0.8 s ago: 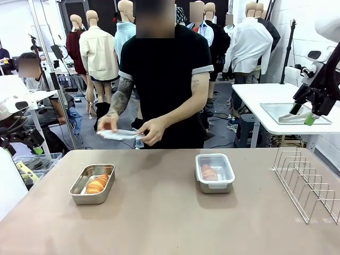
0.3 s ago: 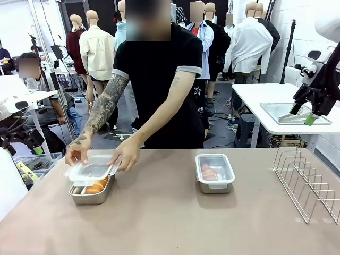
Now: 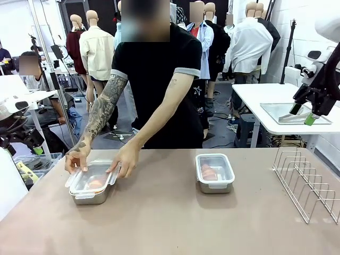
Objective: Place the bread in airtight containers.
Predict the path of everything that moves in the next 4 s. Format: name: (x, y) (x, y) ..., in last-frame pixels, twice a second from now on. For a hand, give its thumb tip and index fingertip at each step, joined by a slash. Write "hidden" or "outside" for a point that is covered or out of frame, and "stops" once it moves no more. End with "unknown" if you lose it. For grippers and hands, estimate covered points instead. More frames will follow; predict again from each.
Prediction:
human hand on the left: (85, 170)/(72, 172) (84, 172)/(70, 176) (89, 169)/(76, 174) (93, 166)/(83, 171) (98, 163)/(89, 169) (114, 150)/(104, 151) (134, 147)/(129, 151) (139, 148)/(135, 152) (140, 149)/(135, 153)
human hand on the right: (107, 171)/(118, 177) (106, 174)/(117, 180) (99, 178)/(106, 187) (92, 182)/(95, 194) (85, 185)/(83, 200) (138, 149)/(140, 157) (204, 147)/(209, 152) (211, 149)/(216, 154) (203, 150)/(209, 155)

